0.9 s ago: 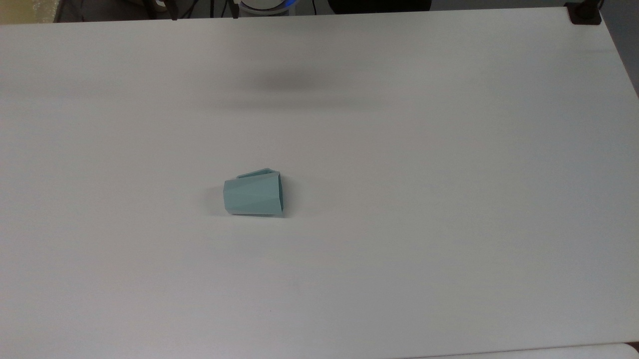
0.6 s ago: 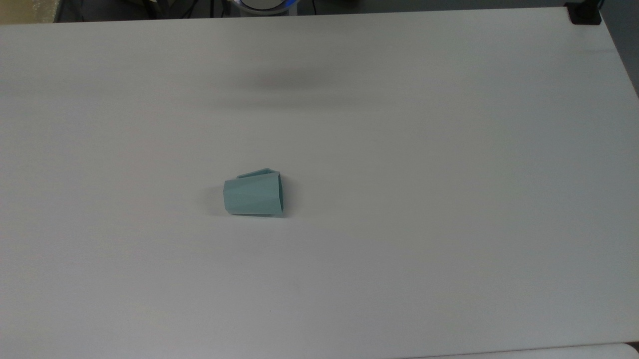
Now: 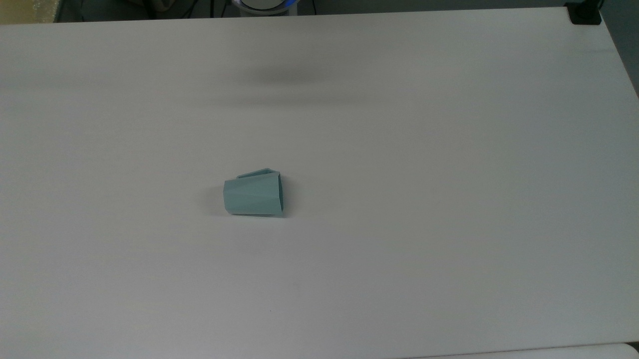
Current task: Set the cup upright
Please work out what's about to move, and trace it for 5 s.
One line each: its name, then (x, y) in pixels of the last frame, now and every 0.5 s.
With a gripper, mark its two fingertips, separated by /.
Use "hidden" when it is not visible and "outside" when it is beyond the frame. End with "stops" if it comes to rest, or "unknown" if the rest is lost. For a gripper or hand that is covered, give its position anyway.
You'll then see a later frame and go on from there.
black robot gripper: outside (200, 50)/(264, 58) (229, 94)/(286, 107) (240, 131)/(285, 153) (252, 148)/(289, 170) (255, 159)/(288, 178) (253, 169)/(281, 185) (249, 180)/(271, 191) (251, 188)/(258, 191) (249, 188)/(254, 191) (247, 184)/(252, 187)

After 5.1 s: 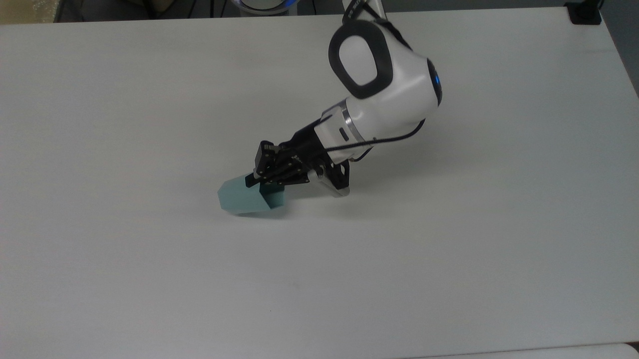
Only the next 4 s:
teal hexagonal cup: (252, 193) (255, 172) (271, 128) (276, 135) (276, 140) stops
black robot gripper: (247, 183)/(252, 186) (242, 158)/(247, 161) (245, 119)/(250, 121) (252, 129)/(257, 131) (252, 134)/(257, 136) (246, 137)/(263, 143) (232, 129)/(273, 145) (213, 83)/(269, 94) (158, 25)/(221, 29)

